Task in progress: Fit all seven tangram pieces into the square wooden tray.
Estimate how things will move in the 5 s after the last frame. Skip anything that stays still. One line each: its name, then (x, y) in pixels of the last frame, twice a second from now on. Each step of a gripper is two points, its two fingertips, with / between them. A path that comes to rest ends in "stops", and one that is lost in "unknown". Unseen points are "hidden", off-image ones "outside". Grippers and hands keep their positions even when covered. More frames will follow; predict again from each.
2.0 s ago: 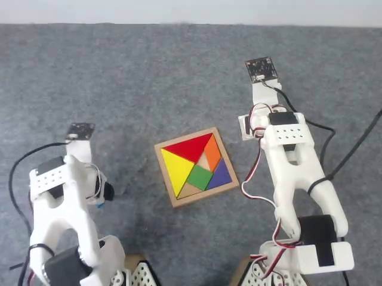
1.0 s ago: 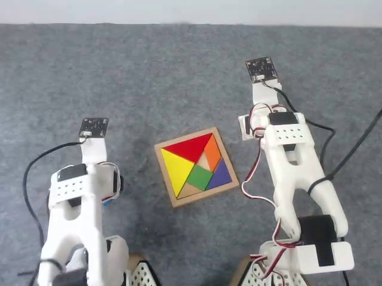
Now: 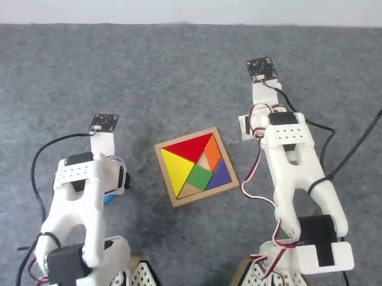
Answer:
small blue triangle: (104, 196) (103, 200) (101, 201) (104, 197) (170, 167) (202, 162) stops
left gripper: (100, 188)/(122, 190) (98, 194)/(118, 195) (94, 196)/(109, 197) (97, 192)/(112, 194) (165, 161)/(178, 164) (197, 156)/(211, 159) (198, 154)/(212, 157) (197, 152)/(211, 154) (181, 143)/(199, 145) (136, 119)/(153, 117) (106, 107)/(122, 102)
right gripper: (251, 133)/(261, 132) (251, 133)/(261, 132) (251, 133)/(261, 132) (251, 133)/(261, 132) (257, 132)/(267, 131) (265, 131)/(275, 131) (265, 131)/(275, 131) (265, 131)/(275, 131) (261, 132)/(271, 132) (244, 140)/(253, 137) (219, 151)/(227, 147)

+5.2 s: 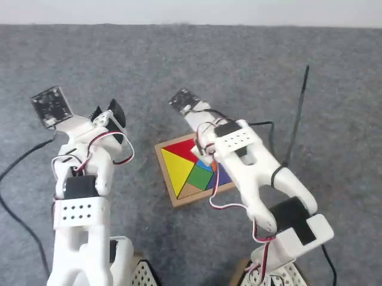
left gripper: (98, 106)/(113, 99) (98, 106)/(113, 99) (98, 106)/(113, 99) (92, 139)/(107, 135) (87, 166)/(100, 164) (106, 181)/(119, 182) stops
right gripper: (207, 157)/(214, 152) (201, 161)/(207, 155) (208, 156)/(215, 151) (242, 139)/(251, 135) (236, 137)/(245, 133) (234, 132)/(243, 128) (232, 121)/(240, 117) (230, 119)/(237, 116) (229, 122)/(237, 119) (231, 120)/(239, 116) (225, 136)/(232, 132)

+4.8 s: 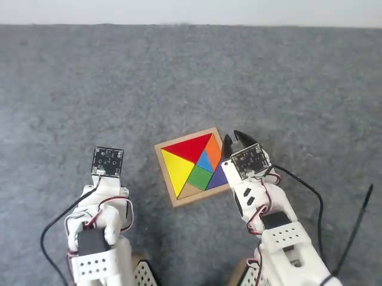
right gripper: (227, 134)/(234, 130) (221, 138)/(229, 134) (223, 162)/(230, 158) (223, 163)/(230, 159) (223, 163)/(230, 159) (223, 163)/(230, 159) (223, 163)/(230, 159) (226, 161)/(234, 157) (240, 161)/(248, 159) (245, 198)/(253, 197) (245, 198)/(253, 197)

